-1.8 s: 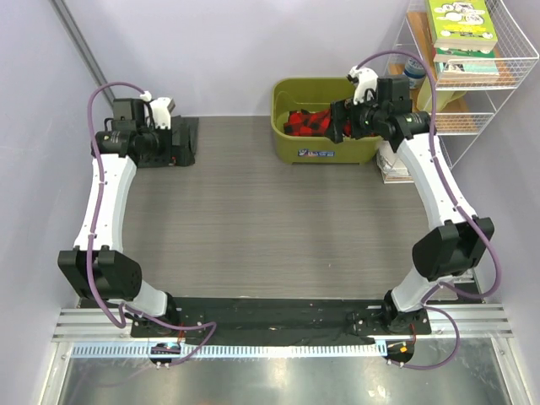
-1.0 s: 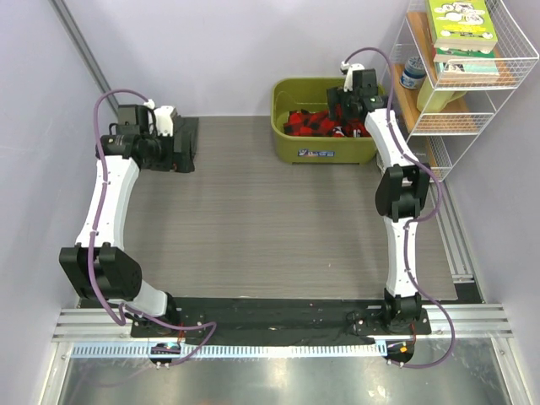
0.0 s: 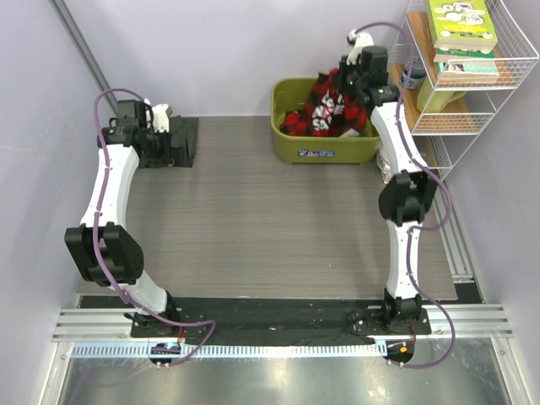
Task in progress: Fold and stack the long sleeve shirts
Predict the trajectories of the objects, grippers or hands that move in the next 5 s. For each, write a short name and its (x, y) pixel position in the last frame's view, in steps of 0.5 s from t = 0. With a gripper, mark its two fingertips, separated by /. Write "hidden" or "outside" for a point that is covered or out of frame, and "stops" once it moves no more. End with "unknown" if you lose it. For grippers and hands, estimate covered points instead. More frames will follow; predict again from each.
red and black plaid shirt: (327, 108) (267, 86) (287, 188) (329, 223) (331, 224) (306, 225) (291, 221) (290, 220) (281, 242) stops
robot's left gripper: (164, 165)/(191, 164) (169, 160)/(194, 154) (164, 171)/(187, 165) (201, 185)/(219, 191) (216, 179)/(232, 182) (181, 205)/(196, 209) (187, 214)/(202, 220) (196, 229)/(198, 230) (176, 224)/(176, 224) stops
robot's right gripper: (331, 81)/(332, 81) (285, 11)/(285, 11) (316, 103)/(317, 103) (346, 190)/(375, 180) (306, 200)/(319, 189) (273, 219)/(275, 217) (277, 178)/(284, 173) (326, 218)/(331, 214) (305, 272)/(306, 266) (299, 184)/(308, 177) (274, 200)/(281, 187)

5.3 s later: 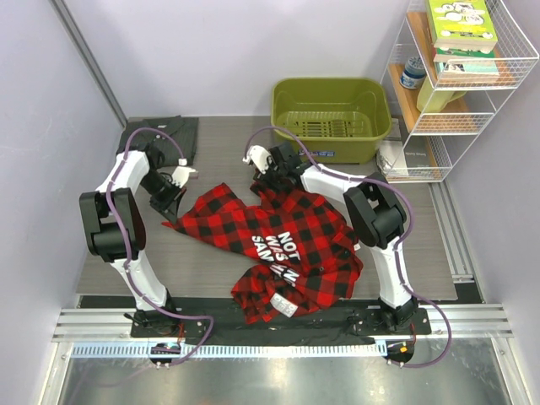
red and black plaid shirt: (281, 242) (281, 241) (281, 237) (282, 242) (283, 251) (283, 251) (283, 247) (285, 232) (284, 213) (296, 220) (295, 221)
robot's left gripper: (175, 223)/(175, 223) (176, 223)/(176, 223) (179, 217)/(179, 217) (182, 214)/(182, 214) (184, 214)/(184, 214) (182, 210)/(182, 210) (182, 210)/(182, 210) (178, 203)/(178, 203) (194, 177)/(194, 177) (216, 200)/(216, 200) (205, 185)/(206, 185)
robot's right gripper: (269, 187)/(276, 174) (266, 169)/(266, 169) (282, 90)/(282, 90) (263, 181)/(263, 181) (310, 210)/(313, 193) (319, 220)/(320, 200) (304, 210)/(304, 210) (335, 153)/(335, 153) (352, 133)/(352, 133) (360, 142)/(360, 142) (356, 145)/(356, 145)

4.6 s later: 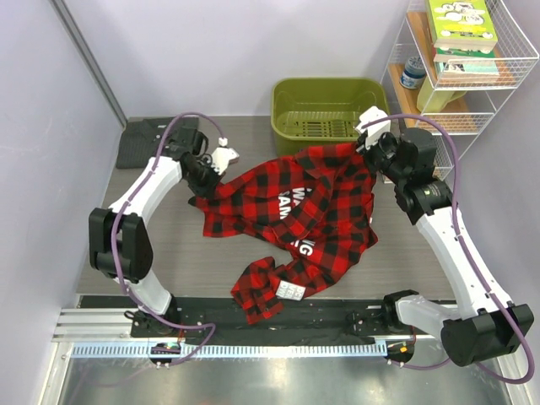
red and black plaid shirt: (296, 220) (295, 221) (294, 221) (293, 215) (288, 193) (274, 167) (260, 141) (271, 168) (284, 203) (287, 218) (285, 227)
robot's left gripper: (212, 197)/(212, 197) (206, 186)/(207, 187) (207, 186)/(210, 191) (203, 186)/(203, 186) (188, 146)/(188, 146) (165, 128)/(165, 128) (163, 75)/(163, 75) (156, 126)/(156, 126) (177, 259)/(181, 272) (194, 201)/(199, 208) (185, 233)/(185, 233)
robot's right gripper: (360, 143)/(360, 143) (356, 145)/(356, 145) (350, 147)/(350, 147) (352, 147)/(352, 147) (368, 111)/(368, 111) (395, 104)/(395, 104) (365, 55)/(365, 55) (423, 106)/(423, 106) (368, 246)/(375, 220) (346, 214)/(353, 200) (347, 232)/(352, 221)

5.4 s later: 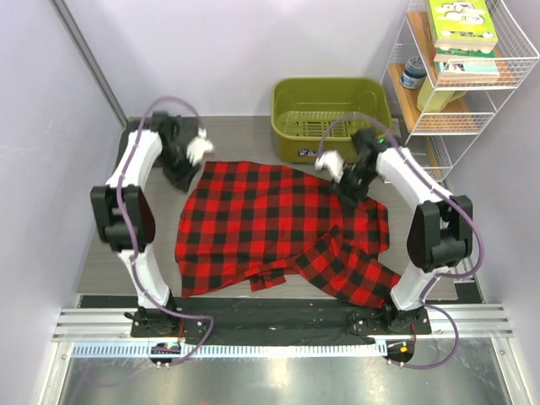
red and black plaid shirt: (282, 232) (282, 232) (282, 232) (282, 230) (285, 250) (286, 256) (286, 253) (283, 229) (282, 226) (273, 213) (266, 215)
robot's left gripper: (184, 187)/(188, 192) (211, 158)/(221, 165) (216, 165)/(217, 166) (212, 167)/(212, 167) (178, 245)/(178, 245) (177, 242)/(177, 242) (174, 247)/(174, 247) (176, 251)/(176, 251) (176, 217)/(176, 217) (176, 188)/(176, 188) (167, 165)/(170, 165)
robot's right gripper: (343, 212)/(347, 203) (349, 186)/(361, 176) (335, 204)/(342, 196) (341, 189)/(341, 189) (359, 264)/(356, 239) (291, 211)/(299, 197) (267, 210)/(267, 210) (292, 155)/(292, 155) (300, 145)/(300, 145) (235, 124)/(247, 97) (297, 177)/(304, 156)

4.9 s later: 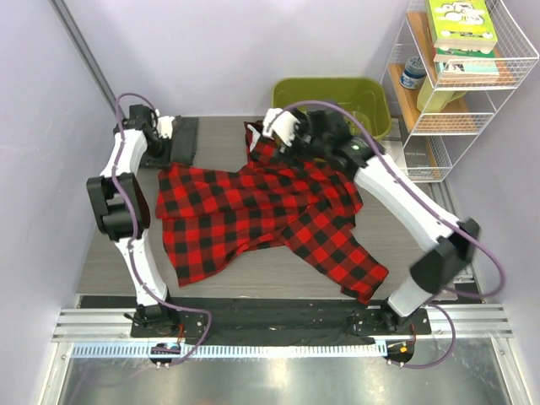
red and black plaid shirt: (267, 214) (263, 216) (263, 216) (263, 216) (263, 221) (263, 224) (263, 224) (263, 233) (260, 240) stops
robot's left gripper: (170, 169)/(170, 169) (161, 191)/(177, 196) (167, 214)/(180, 218) (168, 216)/(178, 219) (169, 214)/(176, 217) (168, 214)/(178, 218) (161, 225)/(174, 232) (156, 262)/(162, 268) (153, 229)/(160, 234) (158, 249)/(167, 255) (150, 233)/(160, 242)
robot's right gripper: (285, 158)/(295, 133) (313, 224)/(318, 206) (310, 207)/(318, 190) (326, 229)/(326, 229) (338, 284)/(334, 279) (314, 219)/(316, 206) (320, 238)/(322, 226) (324, 264)/(322, 249) (317, 223)/(320, 212) (325, 230)/(328, 224) (321, 210)/(328, 200)

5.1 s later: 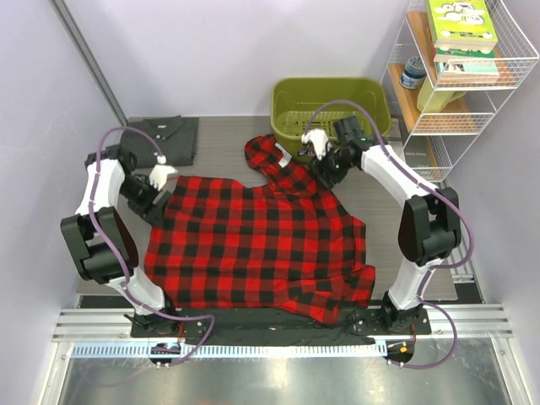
robot's left gripper: (152, 217)/(163, 226) (160, 188)/(174, 196) (160, 174)/(174, 183) (179, 170)/(187, 180) (183, 174)/(189, 184) (180, 161)/(186, 171) (181, 168)/(187, 177) (179, 161)/(185, 169) (177, 174)/(183, 181) (179, 175)/(179, 175) (167, 159)/(167, 159)
robot's right gripper: (317, 189)/(325, 179) (300, 170)/(309, 160) (297, 170)/(299, 167) (298, 160)/(298, 160) (298, 159)/(298, 159) (299, 156)/(299, 156) (299, 156)/(299, 156) (299, 154)/(299, 154) (299, 153)/(299, 153) (299, 143)/(299, 143) (304, 144)/(304, 144)

